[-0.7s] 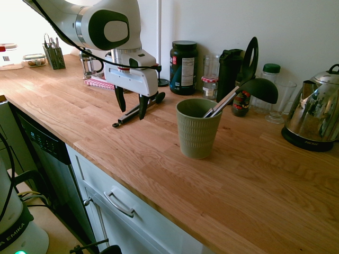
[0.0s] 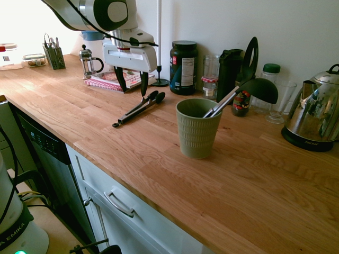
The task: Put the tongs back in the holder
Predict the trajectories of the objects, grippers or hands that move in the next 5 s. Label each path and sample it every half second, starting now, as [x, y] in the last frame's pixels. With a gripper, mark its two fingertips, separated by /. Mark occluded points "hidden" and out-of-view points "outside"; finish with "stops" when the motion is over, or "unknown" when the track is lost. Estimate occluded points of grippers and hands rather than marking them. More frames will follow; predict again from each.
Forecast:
black and steel tongs: [141, 108] [141, 108] [141, 108] [140, 108] [139, 107] [147, 86] [155, 65] [168, 41] [203, 25] [222, 42] [221, 59]
gripper: [144, 94]/[127, 91] [148, 94]/[131, 91] [149, 102]/[132, 98] [148, 101]/[134, 98] [144, 102]/[136, 101] [142, 103]/[141, 102] [145, 82]/[145, 82] [166, 36]/[166, 36] [205, 4]/[205, 4] [220, 37]/[220, 37] [218, 55]/[218, 55]

